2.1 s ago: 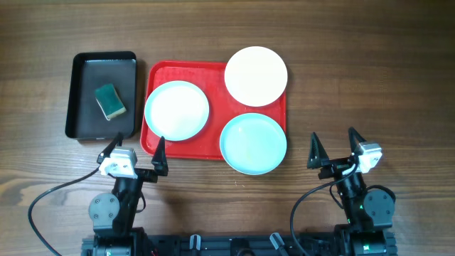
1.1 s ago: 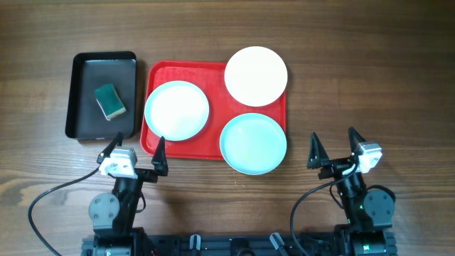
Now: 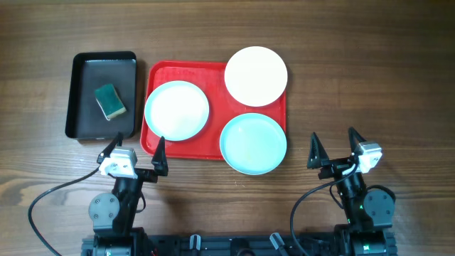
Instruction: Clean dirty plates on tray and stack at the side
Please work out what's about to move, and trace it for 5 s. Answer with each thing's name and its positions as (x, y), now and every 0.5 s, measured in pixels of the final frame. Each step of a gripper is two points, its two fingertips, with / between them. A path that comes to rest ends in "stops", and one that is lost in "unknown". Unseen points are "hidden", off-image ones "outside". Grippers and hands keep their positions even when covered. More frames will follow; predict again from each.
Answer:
robot's left gripper: (122, 133)/(159, 135) (122, 133)/(159, 135) (122, 133)/(159, 135) (122, 133)/(159, 135) (122, 133)/(159, 135) (119, 132)/(156, 131) (105, 115)/(145, 110) (98, 106)/(138, 94) (109, 107)/(146, 95) (68, 107)/(105, 86) (58, 114)/(92, 92)
robot's right gripper: (314, 132)/(350, 128) (314, 132)/(350, 128) (314, 132)/(350, 128) (314, 132)/(350, 128) (314, 132)/(350, 128) (315, 129)/(353, 121) (309, 94)/(348, 82) (298, 77)/(334, 67) (290, 73)/(323, 66) (236, 71)/(258, 71) (208, 93)/(222, 93)

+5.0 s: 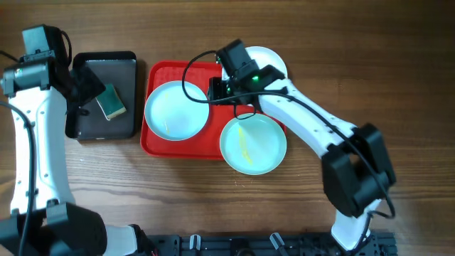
robot's left gripper: (58, 114)/(92, 92) (65, 117)/(98, 96) (65, 116)/(97, 95) (65, 114)/(96, 92) (69, 106)/(97, 84) (92, 106)/(114, 90) (105, 106)/(117, 98) (108, 105)/(115, 101) (112, 103)/(112, 103) (112, 104)/(112, 104) (98, 85)/(98, 85)
robot's right gripper: (208, 93)/(222, 93) (201, 101)/(210, 101) (207, 102)/(213, 101) (206, 105)/(206, 105) stops

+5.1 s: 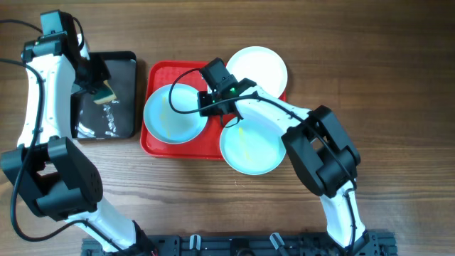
green and yellow sponge: (102, 92) (107, 91) (154, 105) (165, 114) (176, 123) (179, 117) (178, 102) (188, 121) (161, 119) (181, 101) (196, 109)
light blue plate: (176, 114) (175, 117) (181, 113) (180, 113) (179, 113) (180, 110) (183, 105) (184, 112) stops
robot's left gripper: (100, 86)/(100, 86) (108, 84)/(108, 84) (155, 99)/(155, 99) (173, 109)/(173, 109) (190, 126)/(190, 126) (157, 112)/(157, 112) (175, 98)/(175, 98) (190, 119)/(190, 119) (159, 114)/(159, 114) (181, 97)/(182, 97) (195, 103)/(195, 103)

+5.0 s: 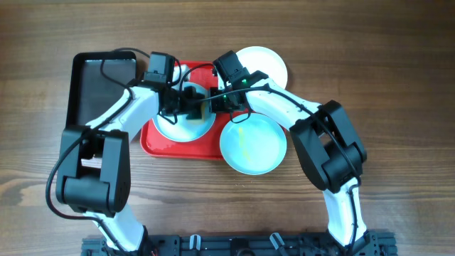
green and yellow sponge: (196, 109) (178, 124) (174, 132) (201, 118) (189, 106) (159, 77) (140, 74) (139, 86) stops
light blue plate: (183, 112) (183, 117) (182, 120) (181, 116) (181, 114) (182, 114) (187, 100) (200, 79) (214, 66) (229, 67) (245, 75)
robot's left gripper: (195, 103)/(195, 103) (165, 108)/(165, 108) (169, 129)/(169, 129) (202, 113)/(202, 113) (185, 97)/(185, 97) (155, 65)/(155, 65) (127, 65)/(127, 65) (132, 79)/(132, 79) stops
robot's right gripper: (213, 106)/(213, 106) (210, 108)/(211, 108) (209, 109)/(209, 109) (211, 108)/(211, 108) (211, 107)/(211, 107) (211, 108)/(212, 108) (223, 94)/(223, 94) (226, 71)/(226, 71) (238, 61)/(238, 61) (223, 74)/(224, 74) (265, 75)/(266, 75)

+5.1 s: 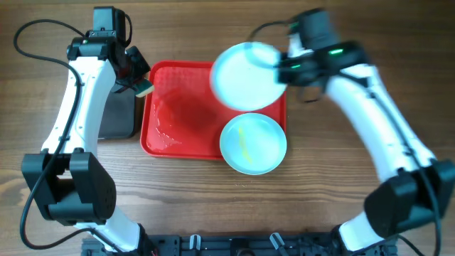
green and yellow sponge: (142, 87) (142, 87) (142, 87) (147, 87) (155, 87) (159, 87) (159, 87) (159, 87) (159, 87) (159, 87) (162, 95)
light blue plate: (248, 76) (314, 87) (325, 103) stops
mint green plate: (253, 144) (253, 144) (253, 144) (253, 144) (253, 144) (253, 145) (254, 149) (230, 126) (208, 119) (194, 121) (192, 121)
robot's left gripper: (135, 78)/(135, 78) (135, 78)/(135, 78) (135, 78)/(135, 78) (135, 78)/(135, 78) (153, 77)/(153, 77) (155, 78)/(155, 78) (155, 78)/(155, 78) (155, 78)/(155, 78) (155, 78)/(155, 78) (155, 77)/(155, 77) (157, 82)/(157, 82)
robot's right gripper: (287, 71)/(287, 71) (363, 100)/(363, 100) (354, 123)/(355, 123) (350, 118)/(361, 125) (295, 119)/(305, 123) (280, 144)/(286, 145) (285, 149)/(285, 149) (261, 120)/(261, 120) (229, 120)/(229, 120) (221, 111)/(230, 112) (221, 116)/(222, 116)

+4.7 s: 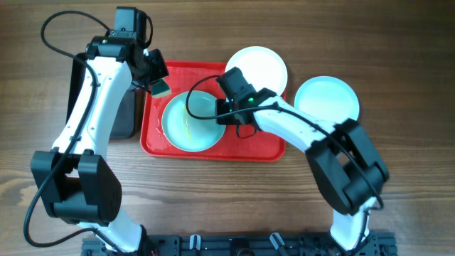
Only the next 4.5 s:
green and yellow sponge: (159, 87) (164, 100) (182, 126) (196, 130) (175, 125) (173, 114) (178, 123) (190, 116) (180, 119) (184, 128)
mint green plate: (194, 121) (191, 121) (190, 121) (189, 121) (186, 119) (186, 112) (188, 117) (187, 116) (185, 122) (186, 124)
robot's left gripper: (155, 77)/(155, 77) (161, 91)/(161, 91) (181, 118)/(181, 118) (207, 128)/(207, 128) (166, 119)/(166, 119) (170, 107)/(170, 107) (180, 116)/(180, 116) (193, 108)/(193, 108) (171, 108)/(171, 108) (180, 128)/(180, 128)
robot's right gripper: (219, 114)/(227, 115) (220, 116)/(221, 116) (220, 116)/(220, 116) (220, 116)/(220, 116) (217, 116)/(217, 116) stops

